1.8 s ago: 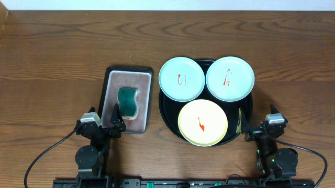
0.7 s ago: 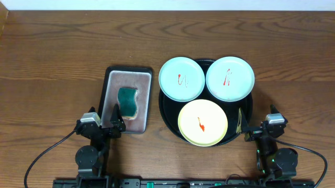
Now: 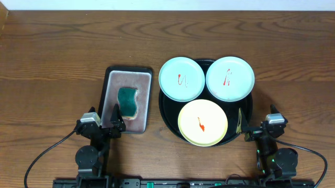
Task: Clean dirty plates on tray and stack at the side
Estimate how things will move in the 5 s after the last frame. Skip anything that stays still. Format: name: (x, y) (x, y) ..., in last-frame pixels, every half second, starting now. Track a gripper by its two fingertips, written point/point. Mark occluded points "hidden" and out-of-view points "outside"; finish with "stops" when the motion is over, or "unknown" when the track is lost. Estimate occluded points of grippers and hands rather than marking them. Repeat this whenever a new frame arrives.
green and yellow sponge: (127, 102) (127, 102) (127, 102) (127, 102) (127, 102) (127, 102) (128, 102) (128, 101) (129, 101) (128, 101) (124, 95)
robot's left gripper: (95, 108)/(118, 106) (101, 114)/(123, 112) (99, 112)/(121, 109) (99, 108)/(122, 103) (111, 95)/(131, 92) (118, 102)/(134, 101) (129, 104)/(130, 104) (119, 98)/(136, 97) (122, 99)/(135, 98) (128, 99)/(130, 99) (123, 94)/(124, 94)
robot's right gripper: (241, 109)/(269, 106) (239, 110)/(266, 107) (237, 108)/(263, 107) (229, 104)/(253, 104) stops

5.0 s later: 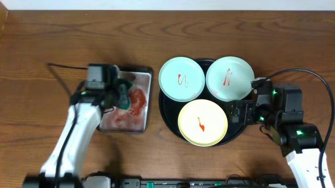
green and yellow sponge: (124, 95) (119, 87) (120, 90) (121, 93) (121, 93) (121, 93) (128, 97) (142, 103) (183, 110) (200, 117) (199, 114)
robot's left gripper: (123, 94)/(124, 94) (117, 86)/(118, 85) (117, 90)/(117, 90) (119, 92)/(119, 92) (119, 93)/(119, 92) (119, 92)/(119, 92) (132, 104)/(133, 104) (142, 102)/(144, 102) (181, 104)/(182, 105) (209, 124)/(210, 124) (189, 110)/(190, 110)
robot's right gripper: (227, 104)/(251, 103) (226, 104)/(250, 103) (226, 104)/(250, 103) (226, 104)/(250, 103) (226, 104)/(250, 103) (226, 105)/(250, 103) (223, 110)/(242, 109) (220, 118)/(231, 118) (222, 120)/(222, 120) stops

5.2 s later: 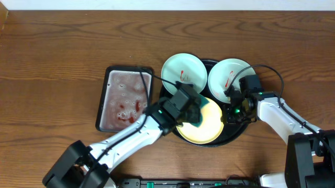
green and yellow sponge: (197, 111) (201, 115) (195, 110) (204, 119) (185, 111) (149, 100) (131, 103) stops
yellow plate: (199, 120) (200, 120) (199, 120) (199, 120) (199, 120) (198, 120) (198, 119) (209, 106) (212, 98) (211, 89) (214, 88)
robot's left gripper: (196, 109)/(197, 109) (201, 117)/(202, 117) (195, 110)/(197, 110) (204, 119)/(205, 119) (184, 110)/(186, 110) (148, 97)/(149, 97) (130, 101)/(132, 101) stops
robot's right gripper: (222, 120)/(222, 120) (222, 121)/(222, 121) (222, 121)/(222, 121) (222, 121)/(222, 121) (220, 121)/(224, 121) (220, 120)/(222, 120) (221, 120)/(221, 120) (238, 101)/(238, 101) (233, 93)/(233, 93) (226, 87)/(226, 87) (230, 86)/(230, 86)

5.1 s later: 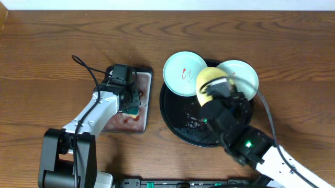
green and yellow sponge: (131, 103) (131, 103) (131, 103) (131, 103) (131, 103) (131, 104) (131, 104) (131, 103) (133, 100) (135, 96) (130, 89)
yellow plate: (215, 89) (253, 87) (285, 98) (294, 102) stops
light blue plate: (234, 83) (234, 83) (234, 83) (234, 83) (234, 83) (232, 83) (230, 85) (227, 98) (220, 103) (213, 109) (210, 111)
robot's left gripper: (131, 101)/(132, 101) (124, 102)/(138, 100) (125, 103)/(138, 101) (125, 103)/(138, 101) (129, 103)/(134, 102) (126, 103)/(137, 101) (125, 104)/(138, 102) (131, 104)/(132, 104) (130, 102)/(131, 102) (136, 96)/(137, 95) (137, 89)/(138, 89)
robot's right gripper: (233, 86)/(233, 86) (278, 90)/(278, 90) (321, 111)/(321, 111) (306, 112)/(306, 112) (266, 83)/(273, 87) (253, 80)/(263, 82) (252, 82)/(252, 82) (251, 95)/(251, 95) (236, 106)/(236, 106) (232, 108)/(232, 108) (232, 108)/(232, 108)

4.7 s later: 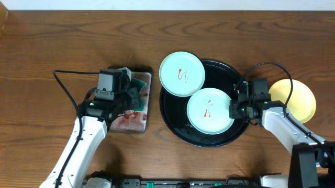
green and yellow sponge: (136, 95) (125, 85) (123, 85) (126, 90) (129, 96) (136, 98) (144, 100) (160, 96) (190, 100) (208, 103) (208, 107)
rectangular tub of soapy water: (125, 100) (125, 100) (125, 100) (125, 100) (125, 100) (128, 100) (131, 100) stops
robot's left gripper: (137, 95)/(138, 95) (128, 85)/(129, 84) (117, 80)/(118, 79) (117, 82)/(118, 82) (128, 94)/(129, 94) (141, 101)/(142, 101) (148, 100)/(149, 100) (147, 95)/(149, 95) (195, 99)/(197, 99) (212, 101)/(213, 101) (208, 108)/(209, 108)

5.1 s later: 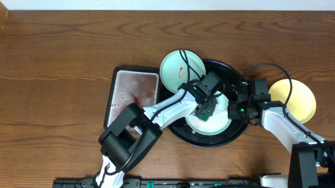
green and yellow sponge: (207, 108) (208, 106) (211, 109) (194, 101) (161, 92) (139, 97) (136, 103) (137, 104) (136, 105) stops
robot's left gripper: (204, 108)/(206, 109) (212, 103)/(213, 104) (210, 111)/(211, 111) (195, 99)/(196, 100) (158, 86)/(159, 86) (135, 98)/(136, 98) (128, 108)/(142, 106) (131, 114)/(138, 113) (129, 114)/(137, 113) (125, 97)/(143, 95) (136, 100)/(138, 100)

